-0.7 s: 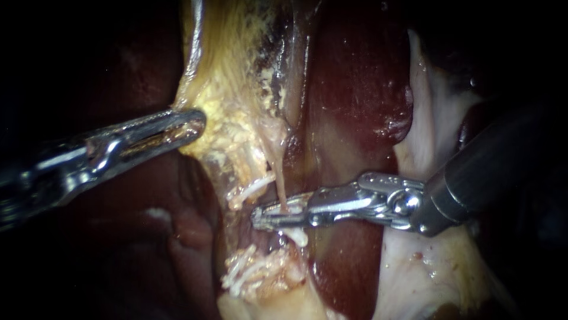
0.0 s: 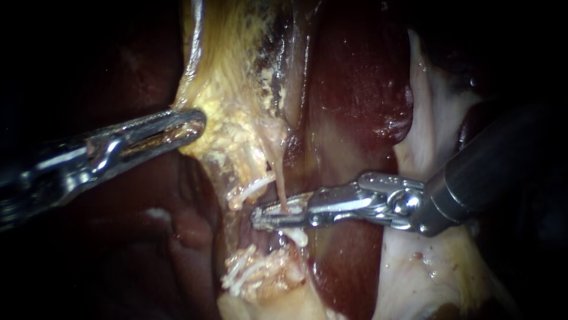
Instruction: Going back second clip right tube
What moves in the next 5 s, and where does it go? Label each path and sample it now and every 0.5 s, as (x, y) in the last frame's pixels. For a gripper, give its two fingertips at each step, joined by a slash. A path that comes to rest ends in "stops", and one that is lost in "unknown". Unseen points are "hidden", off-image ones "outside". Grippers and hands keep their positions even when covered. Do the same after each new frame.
left gripper: (206, 116)/(203, 130) (217, 123)/(214, 138) (221, 124)/(218, 139) (213, 117)/(210, 131) (206, 112)/(204, 125) stops
right gripper: (254, 212)/(253, 224) (255, 213)/(254, 225) (259, 212)/(257, 228) (267, 207)/(263, 236) (277, 202)/(271, 241) (289, 195)/(284, 235) (289, 194)/(283, 232) (288, 193)/(280, 230) (287, 192)/(278, 229) (318, 174)/(327, 224) (350, 146)/(359, 206)

